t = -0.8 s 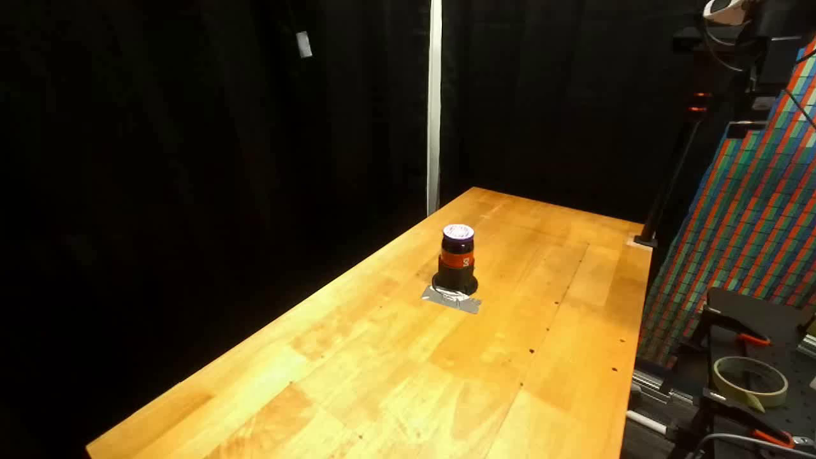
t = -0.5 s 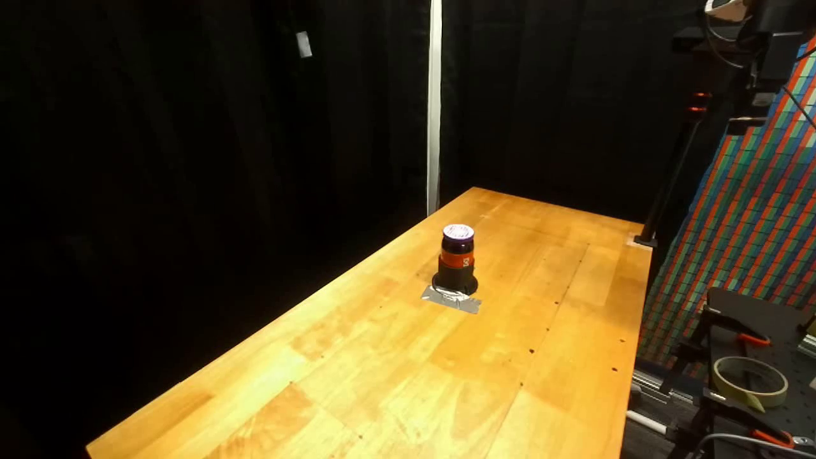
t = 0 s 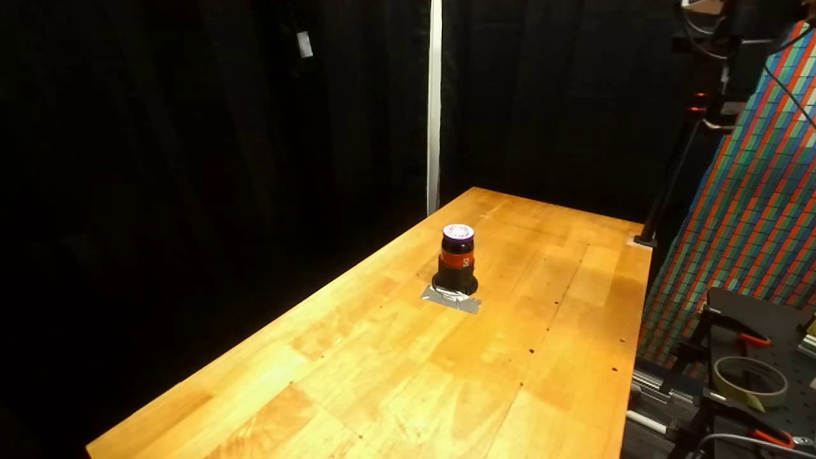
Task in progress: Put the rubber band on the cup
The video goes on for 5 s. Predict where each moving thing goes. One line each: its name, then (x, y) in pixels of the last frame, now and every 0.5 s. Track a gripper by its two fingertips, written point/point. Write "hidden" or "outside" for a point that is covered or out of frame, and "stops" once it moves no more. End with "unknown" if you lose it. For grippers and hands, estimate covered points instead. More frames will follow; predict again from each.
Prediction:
thin pale rubber band: (720, 125) (608, 164) (485, 194) (463, 207) (453, 223) (453, 234) (458, 239) (466, 242) (473, 246) (471, 244) (466, 242)
gripper: (707, 135)/(718, 134) (608, 164)/(602, 177) (494, 190)/(472, 203) (465, 204)/(442, 217) (464, 217)/(443, 230) (461, 229)/(439, 243) (469, 233)/(447, 245) (480, 240)/(458, 249) (500, 250)/(480, 260) (490, 247)/(476, 253) (484, 243)/(482, 244)

